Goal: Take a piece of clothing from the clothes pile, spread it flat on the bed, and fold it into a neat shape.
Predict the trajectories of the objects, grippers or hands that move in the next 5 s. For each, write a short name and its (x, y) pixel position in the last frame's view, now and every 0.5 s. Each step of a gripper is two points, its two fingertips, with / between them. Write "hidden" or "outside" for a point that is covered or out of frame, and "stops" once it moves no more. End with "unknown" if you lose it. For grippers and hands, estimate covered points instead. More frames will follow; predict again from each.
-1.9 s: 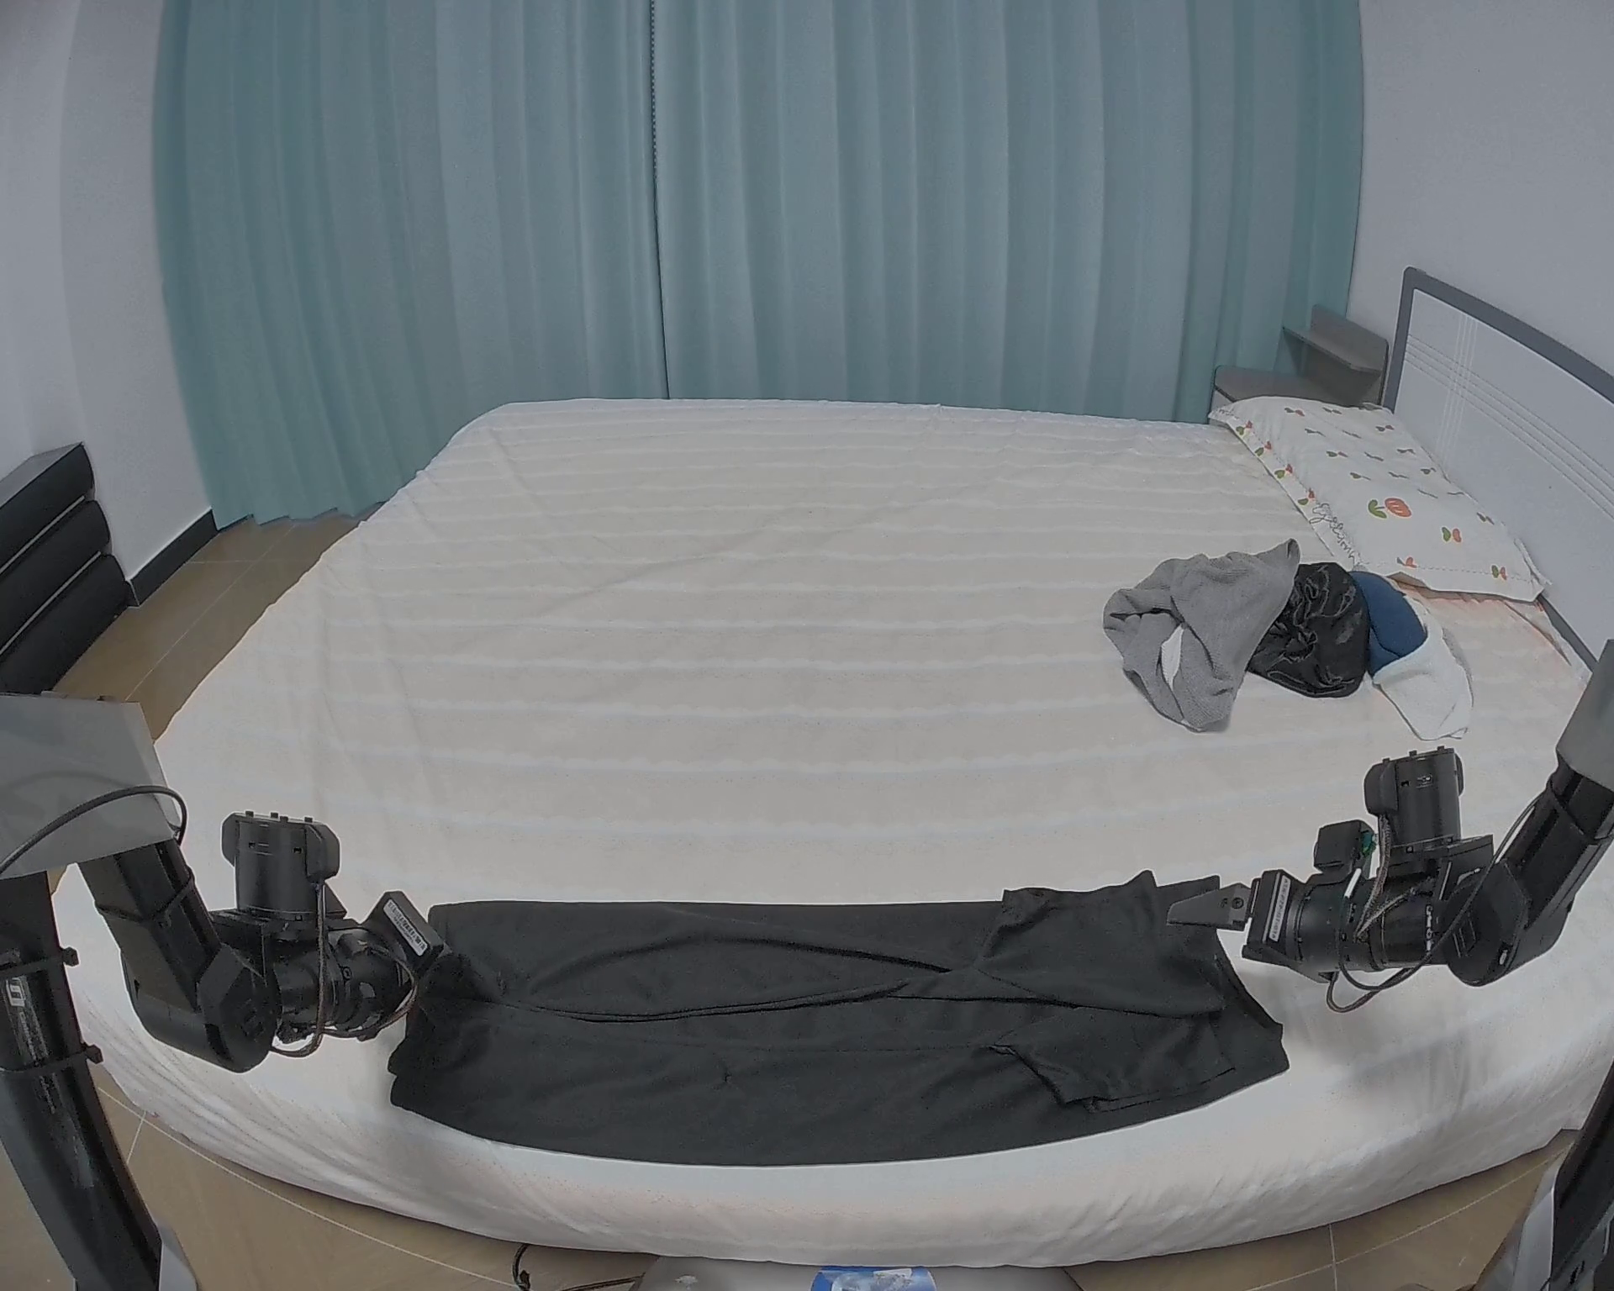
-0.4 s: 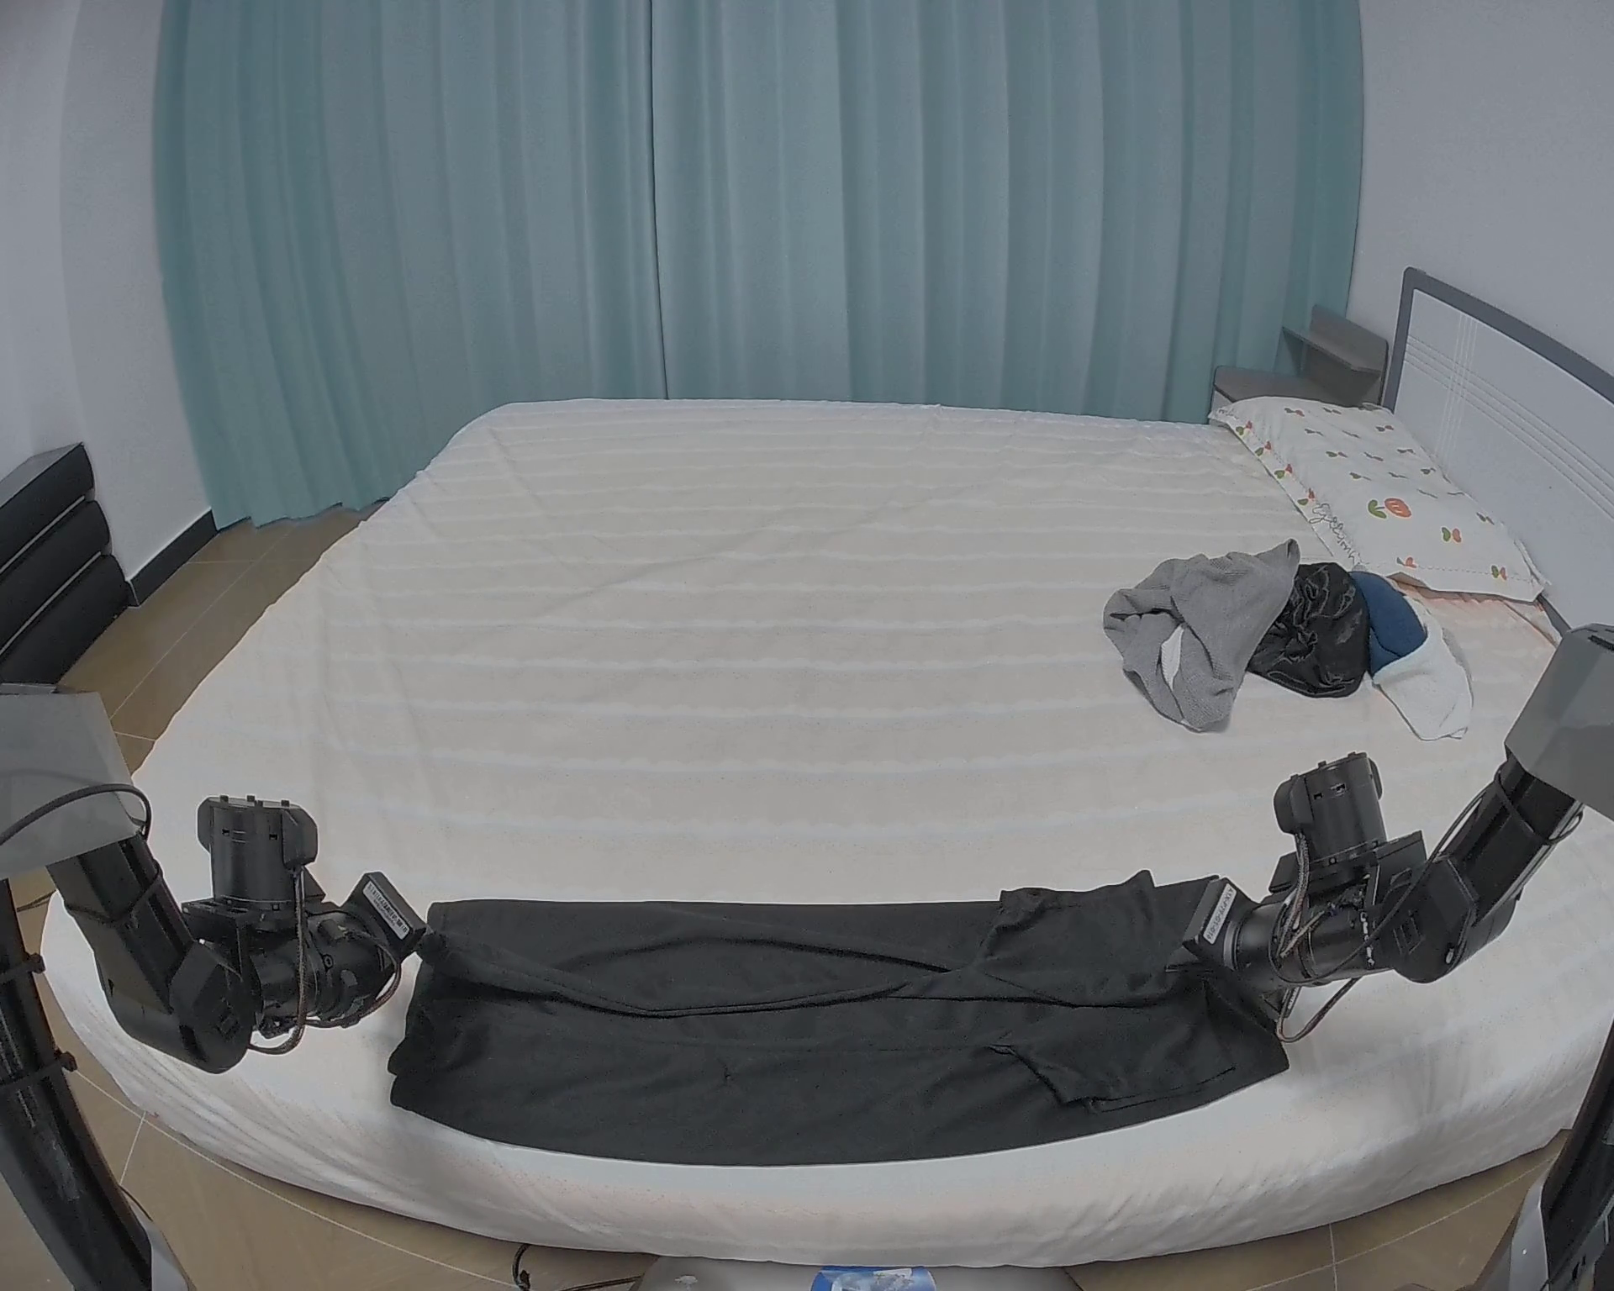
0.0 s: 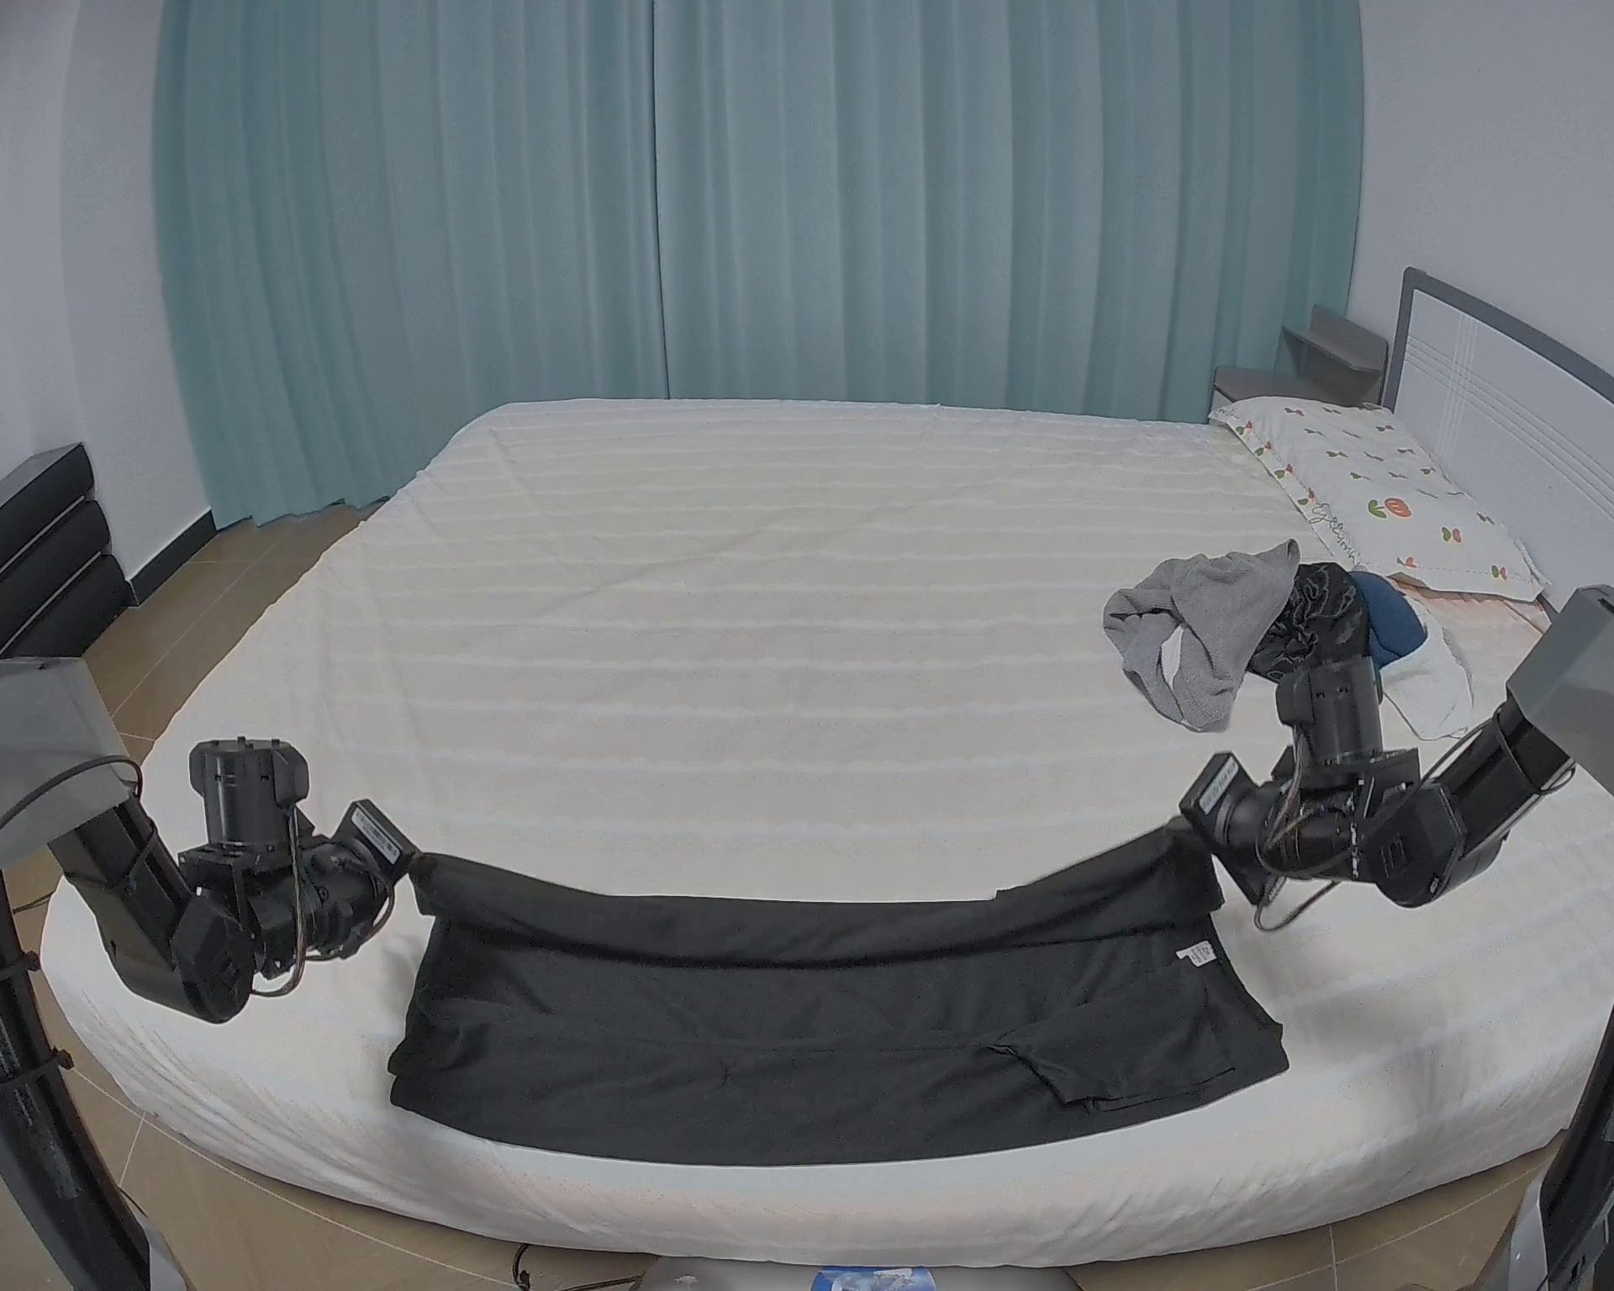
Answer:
black shirt: (837, 1011) (822, 973) (840, 1016) (840, 1018) (840, 1019) (840, 1019) (840, 1019) (840, 1018) (840, 1017) (840, 1014) (840, 998)
robot's left gripper: (413, 863)/(416, 858) (383, 786)/(385, 781) (402, 926)/(406, 923) (400, 983)/(429, 961) (378, 957)/(441, 894) (430, 920)/(475, 881) (436, 898)/(439, 894) (430, 897)/(433, 892) (429, 904)/(437, 895) (381, 934)/(437, 857) (381, 975)/(436, 896)
robot's right gripper: (1172, 827)/(1175, 831) (1172, 799)/(1175, 803) (1181, 929)/(1185, 932) (1167, 958)/(1198, 977) (1173, 834)/(1242, 897) (1168, 819)/(1223, 896) (1178, 820)/(1226, 900) (1186, 856)/(1198, 874) (1195, 855)/(1201, 865) (1192, 819)/(1236, 903) (1199, 819)/(1242, 903)

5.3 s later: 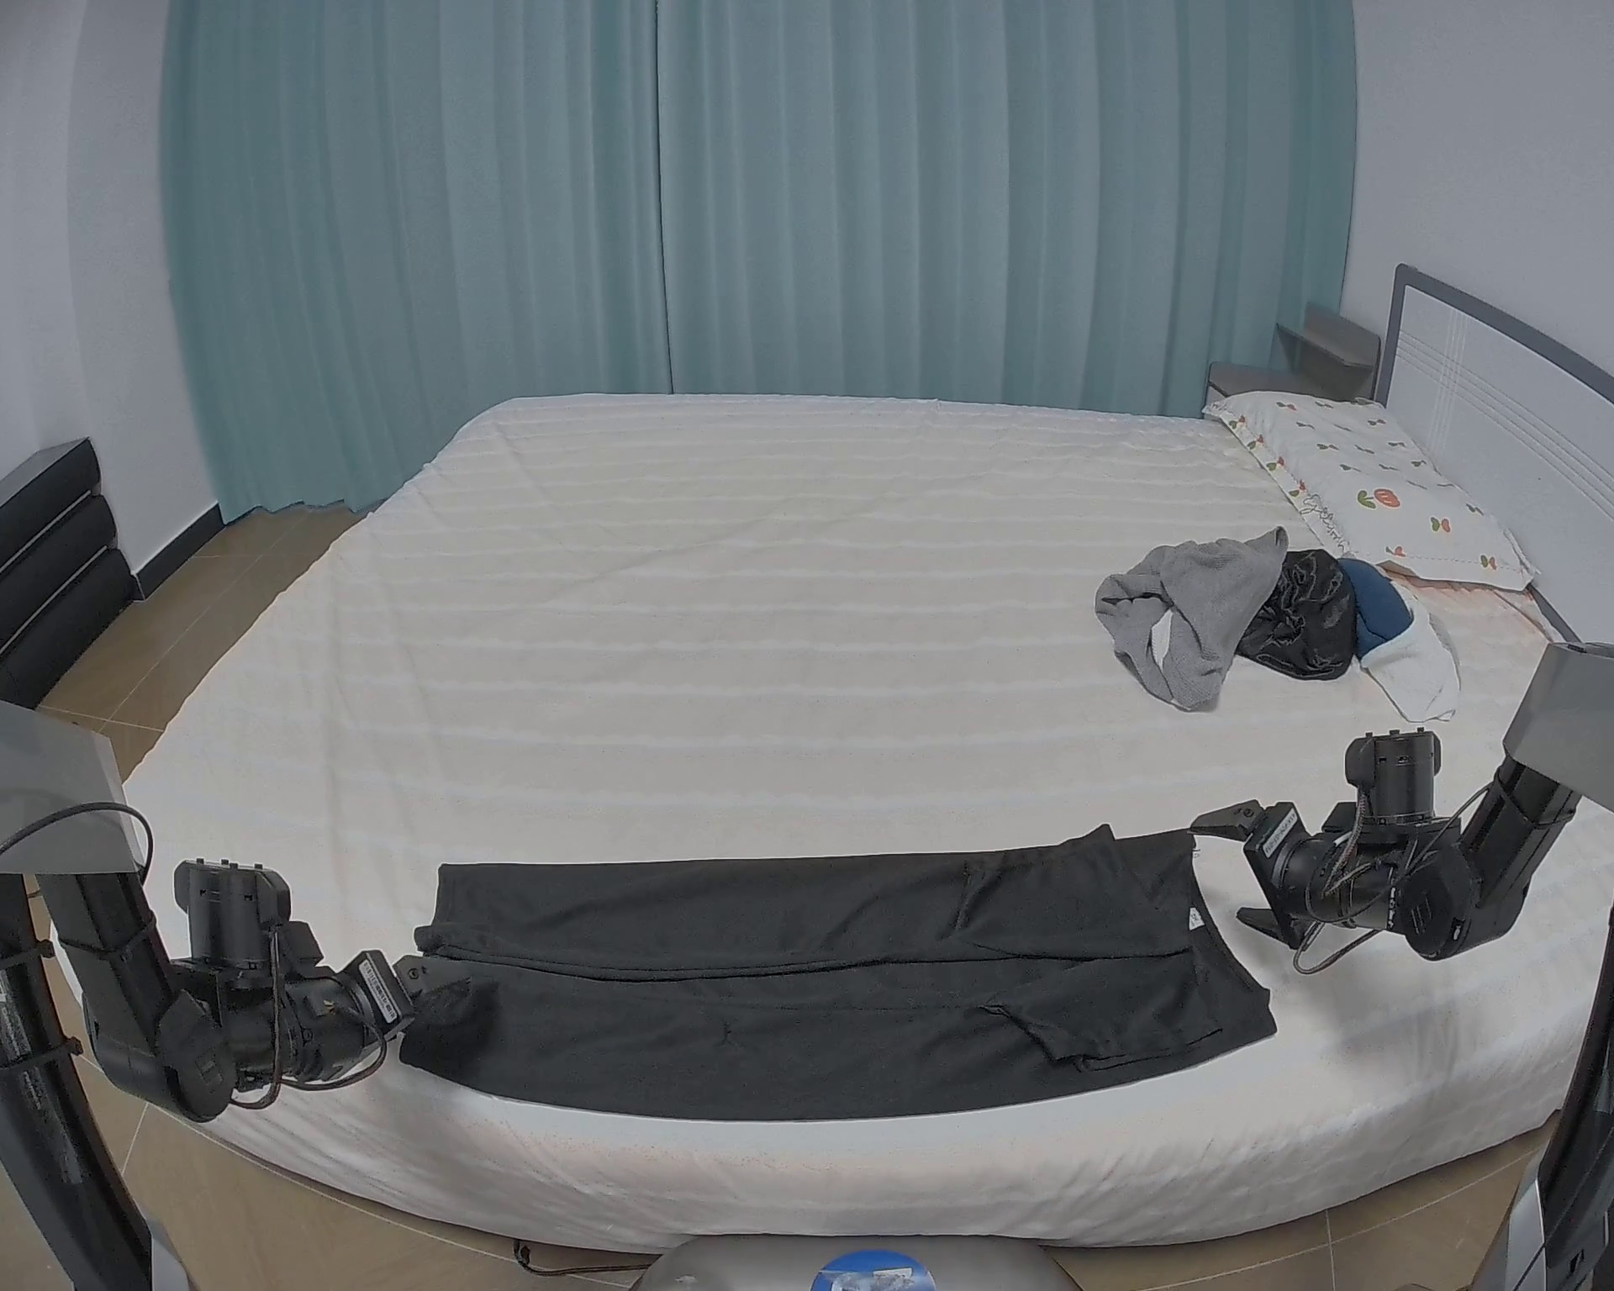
robot's left gripper: (392, 1031)/(463, 976) (420, 1030)/(438, 1016) (409, 1032)/(414, 1029) (402, 1044)/(413, 1038) (358, 1025)/(430, 971) (386, 930)/(463, 879) (423, 962)/(506, 930) (462, 961)/(470, 958) (430, 924)/(437, 921) (407, 905)/(414, 902) (412, 909)/(419, 906)

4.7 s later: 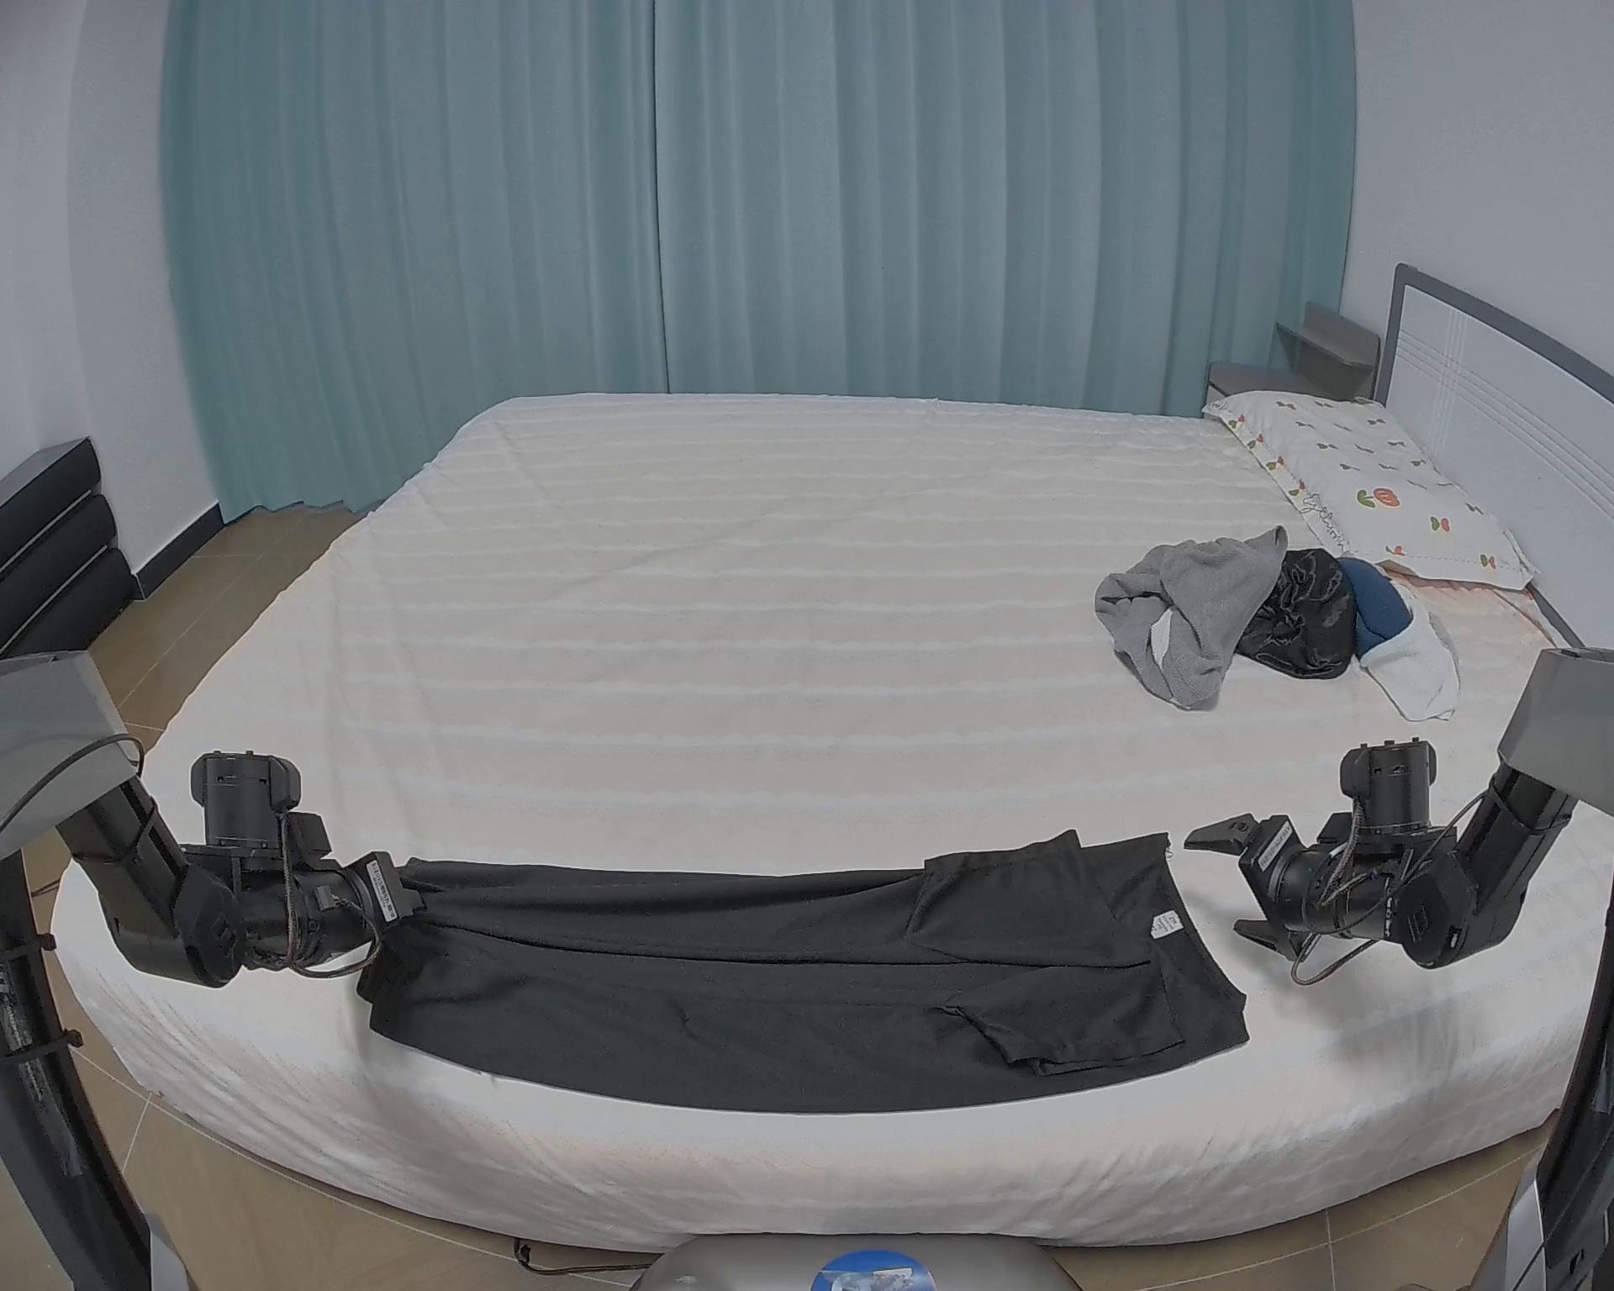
black shirt: (810, 978) (810, 966) (810, 946) (794, 946) (762, 946) (699, 943) (662, 947) (625, 951) (623, 961) (649, 962) (687, 963)
robot's left gripper: (410, 908)/(417, 905) (413, 909)/(420, 905) (425, 903)/(431, 899) (442, 898)/(449, 894) (512, 864)/(520, 859) (646, 844)/(656, 840) (730, 854)/(741, 851) (707, 868)/(823, 821) (664, 820)/(764, 741) (551, 871)/(632, 781) (504, 911)/(562, 812)
robot's right gripper: (1192, 839)/(1238, 921) (1193, 839)/(1240, 921) (1193, 839)/(1240, 920) (1194, 838)/(1240, 920) (1193, 838)/(1239, 919) (1190, 841)/(1236, 922) (1187, 845)/(1235, 926) (1186, 847)/(1234, 927) (1185, 849)/(1233, 929) (1180, 853)/(1229, 933) (1146, 869)/(1206, 942)

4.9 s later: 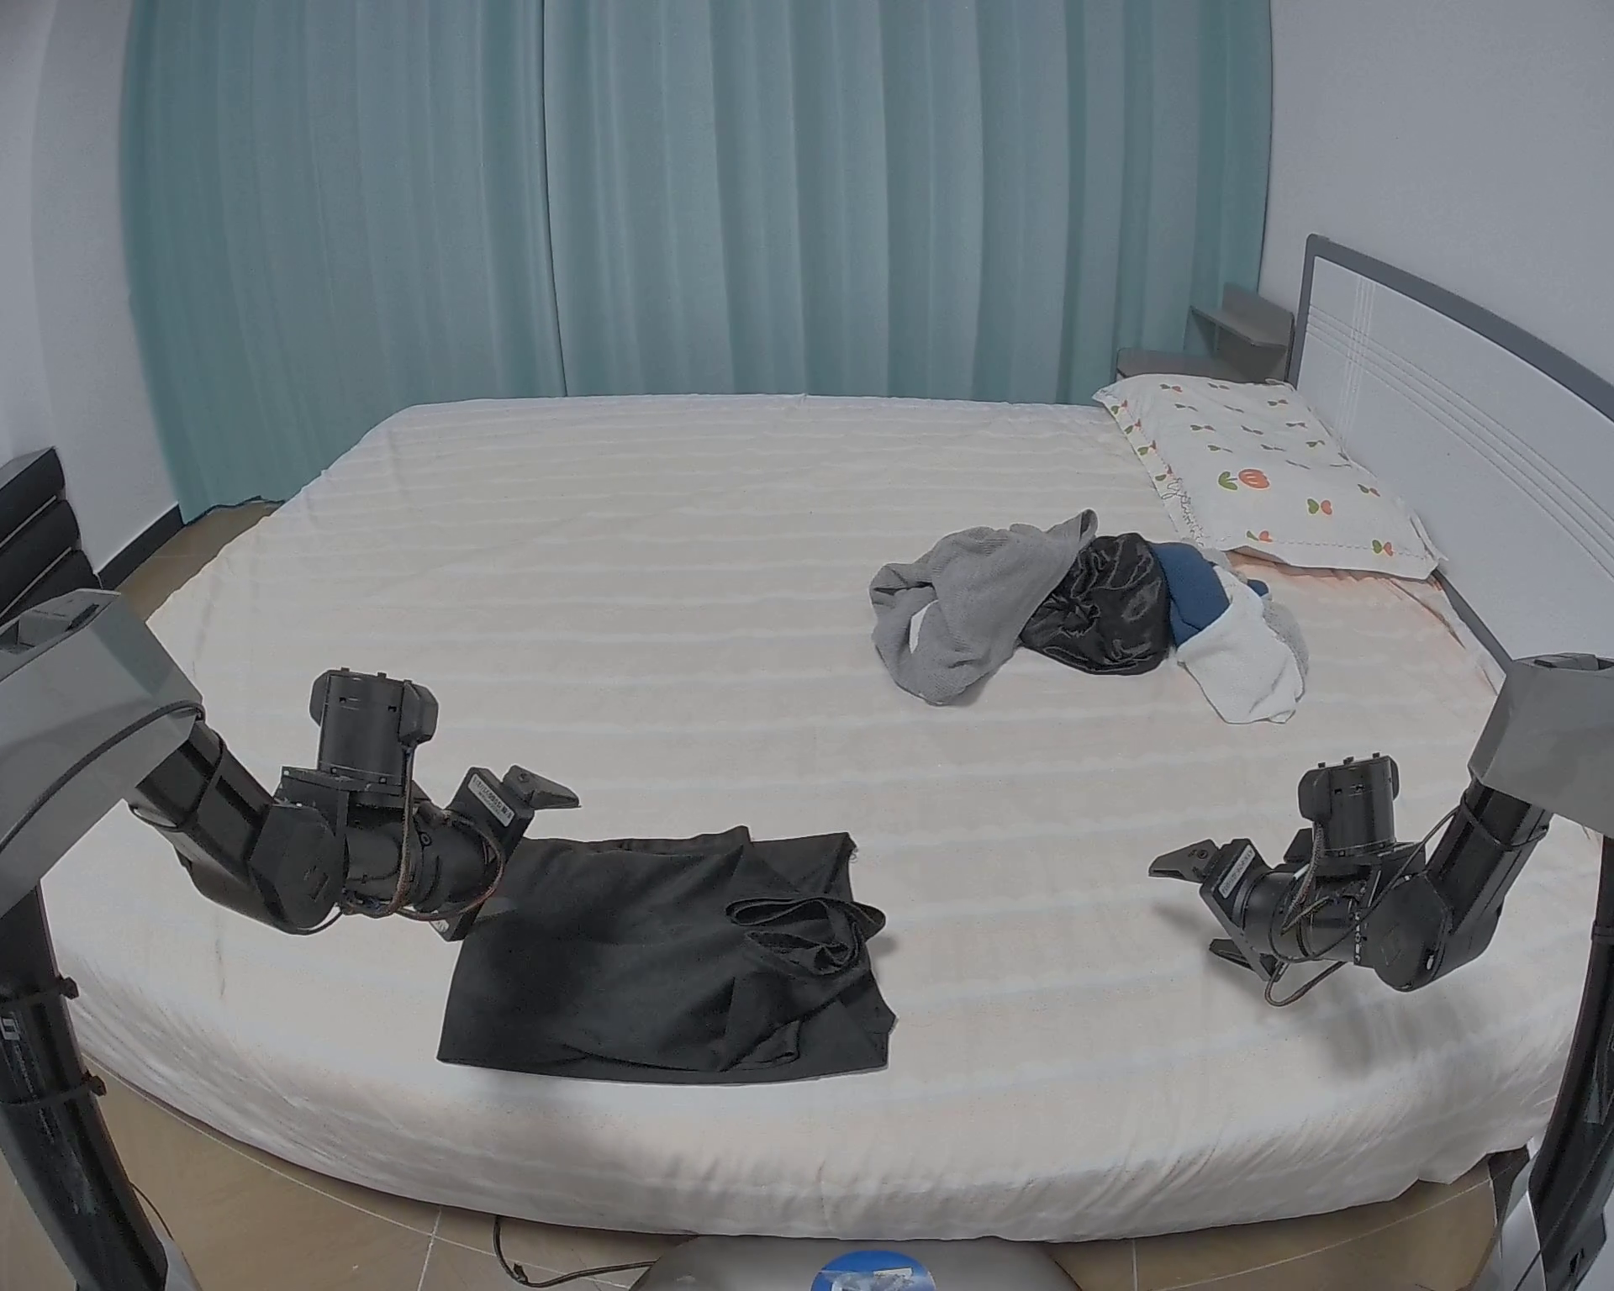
black shirt: (671, 963) (791, 963) (875, 971) (875, 978) (878, 979) (887, 986) (893, 1001) (893, 1019) stops
robot's left gripper: (510, 904)/(570, 805) (494, 934)/(549, 836) (495, 943)/(552, 846) (496, 944)/(553, 848) (496, 945)/(553, 848) (496, 944)/(553, 848) (495, 948)/(553, 851) (496, 949)/(554, 852) (497, 945)/(554, 848) (578, 946)/(659, 868) (653, 928)/(744, 865)
robot's right gripper: (1153, 866)/(1211, 941) (1105, 874)/(1180, 940) (1027, 874)/(1129, 916) (976, 929)/(1089, 953) (1094, 1002)/(1205, 1001) (1083, 903)/(1185, 927) (932, 885)/(1026, 935) (901, 933)/(997, 981) (986, 832)/(1068, 892) (1014, 826)/(1089, 887) (1014, 838)/(1087, 899)

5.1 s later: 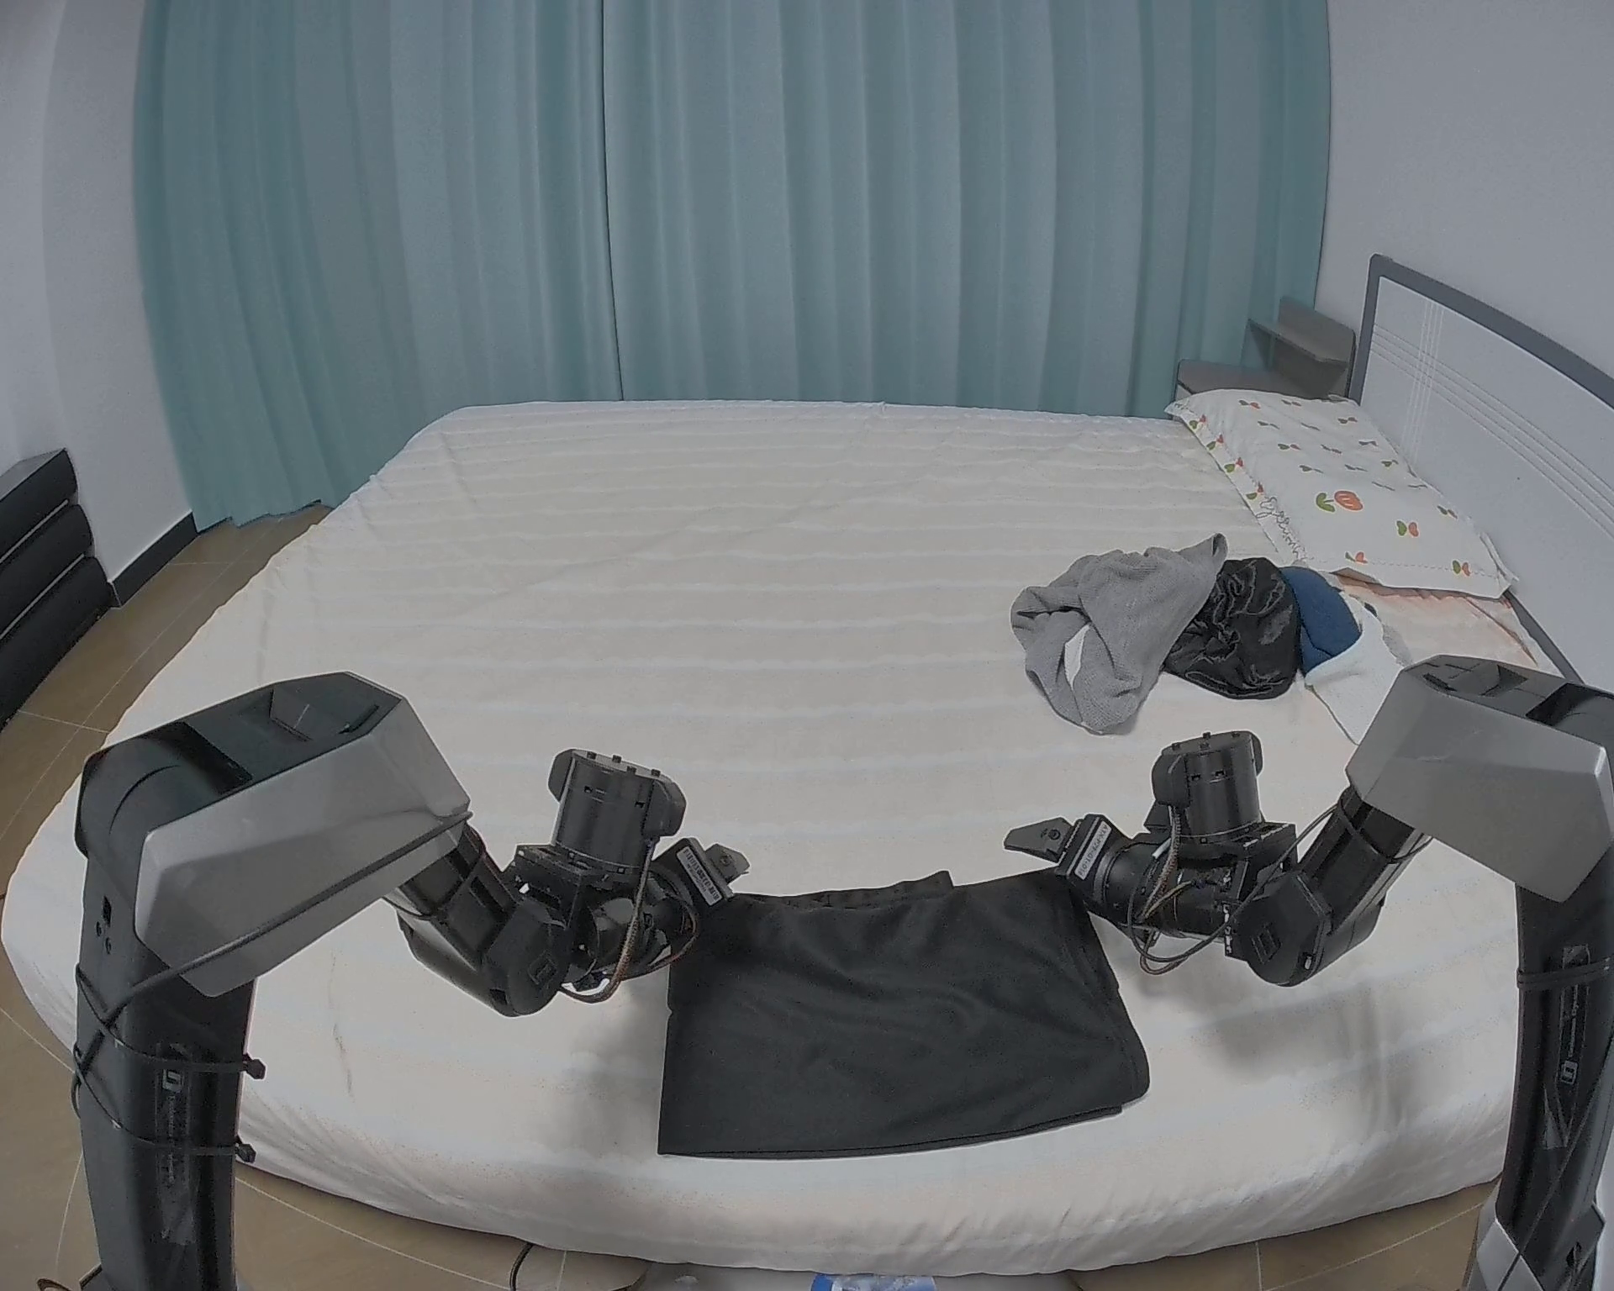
black shirt: (893, 1019) (888, 1019) (885, 1019) (885, 1016) (885, 1012) (884, 989) (884, 975) stops
robot's left gripper: (658, 928)/(741, 870) (677, 915)/(683, 911) (666, 917)/(673, 912) (662, 921)/(675, 912) (592, 958)/(677, 886) (568, 994)/(647, 916) stops
robot's right gripper: (1013, 837)/(1086, 898) (1003, 836)/(1074, 895) (1040, 868)/(1044, 871) (1051, 859)/(1060, 867) (1038, 854)/(1109, 914) (1066, 969)/(1143, 1018) (1076, 991)/(1096, 1002) (1101, 1012)/(1106, 1015) (1059, 925)/(1137, 969) (1008, 779)/(1072, 843) (1010, 802)/(1050, 841)

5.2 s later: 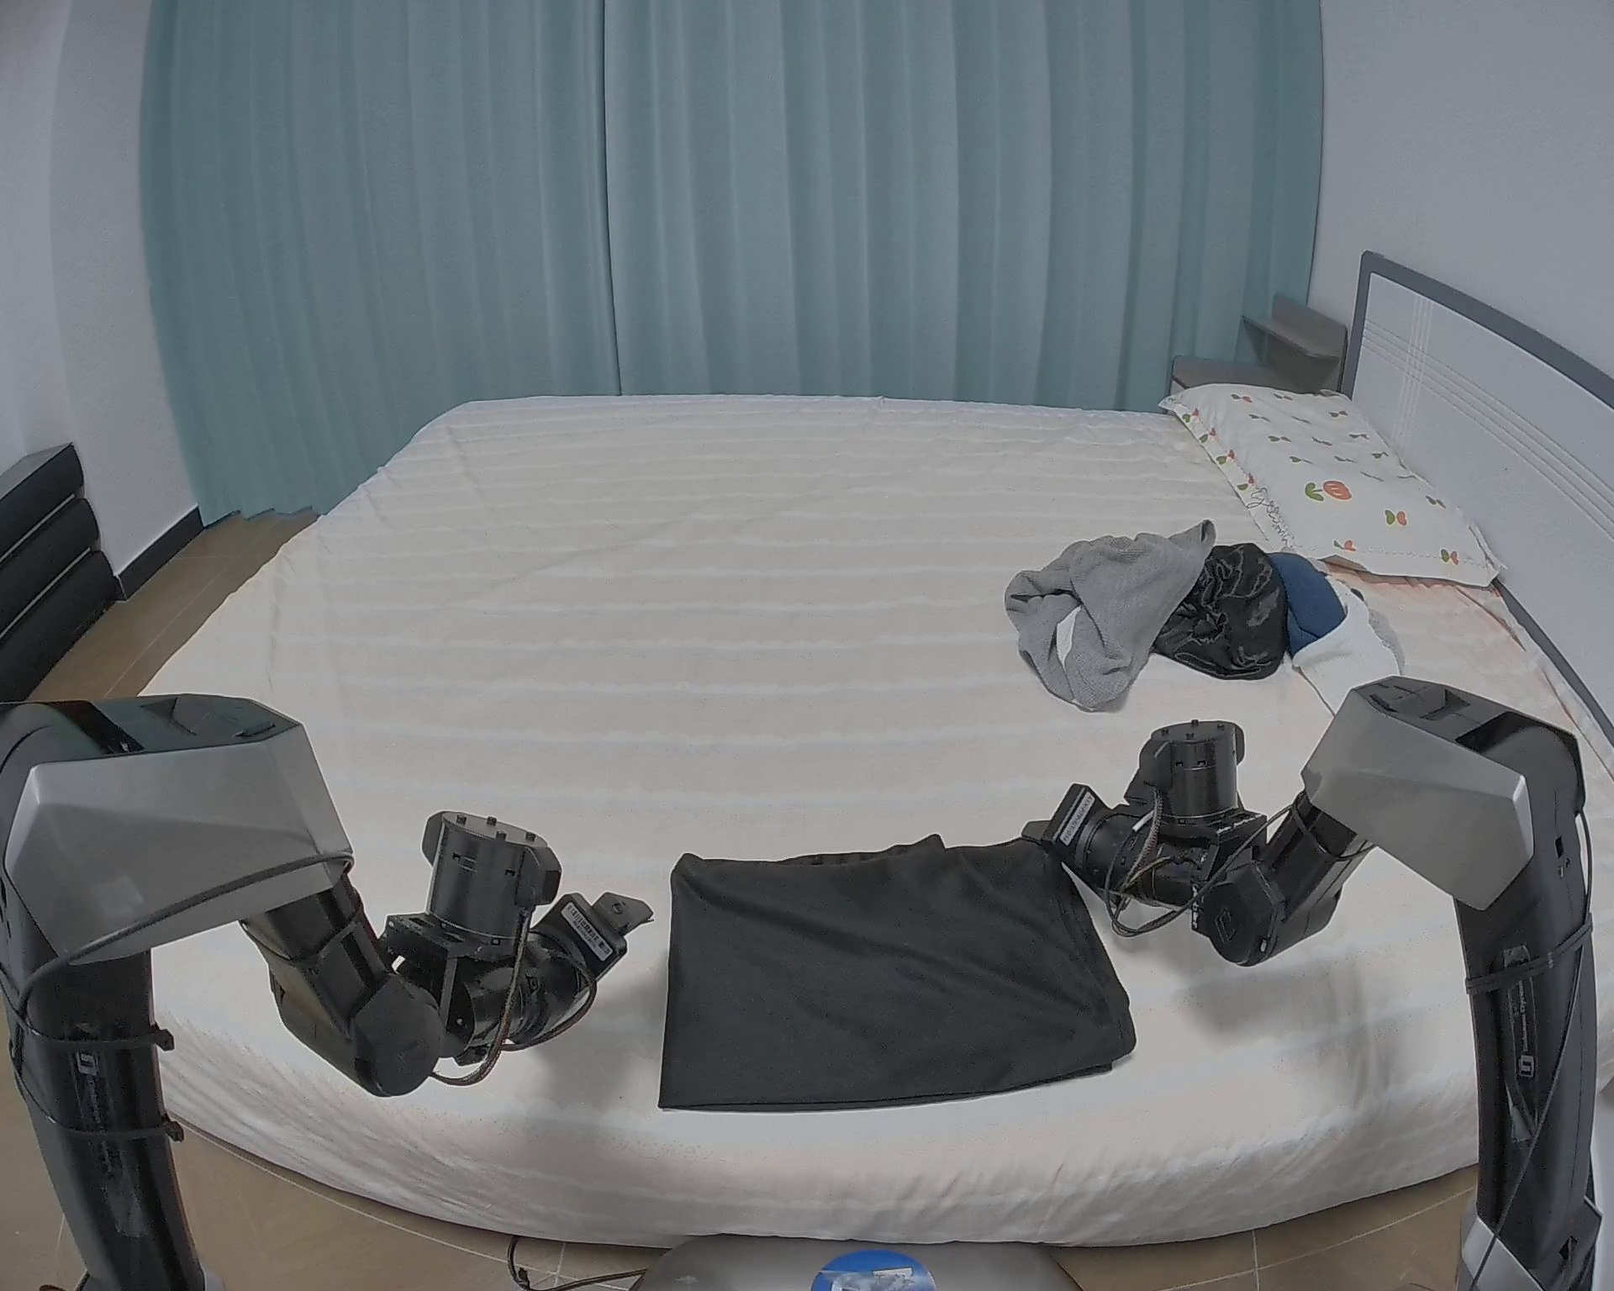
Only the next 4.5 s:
robot's left gripper: (565, 995)/(643, 917) (565, 995)/(644, 917) (566, 995)/(644, 918) (566, 994)/(644, 917) (568, 993)/(647, 916) (568, 994)/(647, 917) (568, 992)/(647, 915) (583, 978)/(664, 902) (641, 991)/(742, 950) (672, 985)/(758, 955)
robot's right gripper: (1029, 826)/(1033, 830) (1049, 815)/(1052, 818) (1049, 816)/(1052, 819) (1029, 785)/(1086, 845) (1077, 861)/(1144, 922) (1072, 970)/(1145, 1012) (1116, 1023)/(1121, 1026) (1088, 958)/(1160, 1002) (1103, 933)/(1171, 985) (1102, 933)/(1169, 985)

